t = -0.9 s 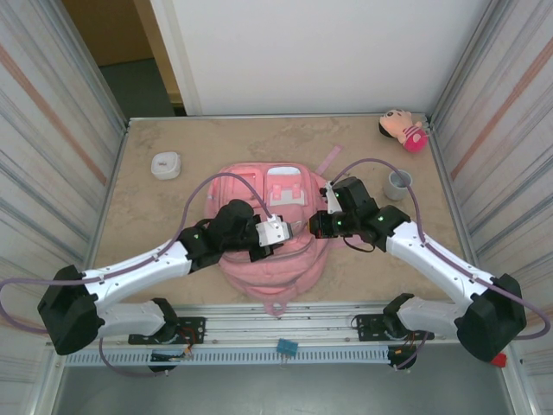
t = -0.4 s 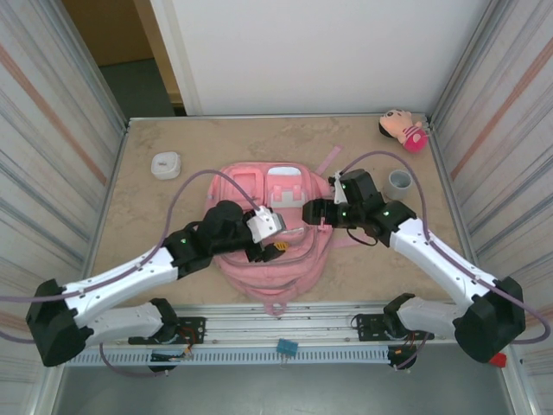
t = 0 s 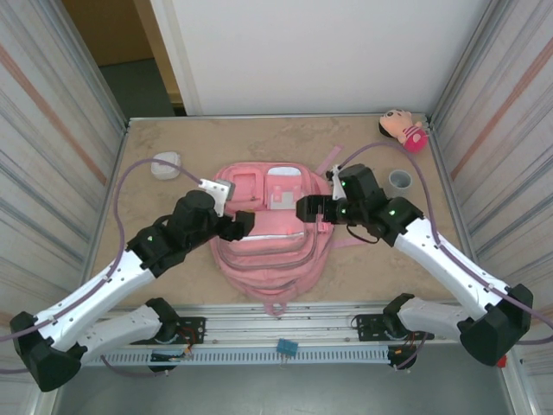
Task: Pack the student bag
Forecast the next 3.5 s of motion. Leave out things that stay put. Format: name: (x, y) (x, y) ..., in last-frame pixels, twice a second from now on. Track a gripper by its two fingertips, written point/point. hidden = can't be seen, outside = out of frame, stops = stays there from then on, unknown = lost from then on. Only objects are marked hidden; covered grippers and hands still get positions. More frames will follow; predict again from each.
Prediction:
pink backpack: (270, 232) (272, 219) (275, 204) (279, 191) stops
robot's left gripper: (227, 206)/(252, 214) (221, 251)/(235, 250) (235, 220)/(248, 217) (200, 169)/(231, 166) (166, 211)/(200, 215) (173, 204)/(204, 209) (162, 192)/(192, 191) (163, 194)/(193, 193)
robot's right gripper: (300, 206)/(328, 206) (301, 248)/(325, 252) (310, 214)/(333, 221) (325, 158)/(355, 164) (386, 200)/(417, 209) (371, 199)/(400, 202) (371, 189)/(399, 191) (371, 189)/(399, 192)

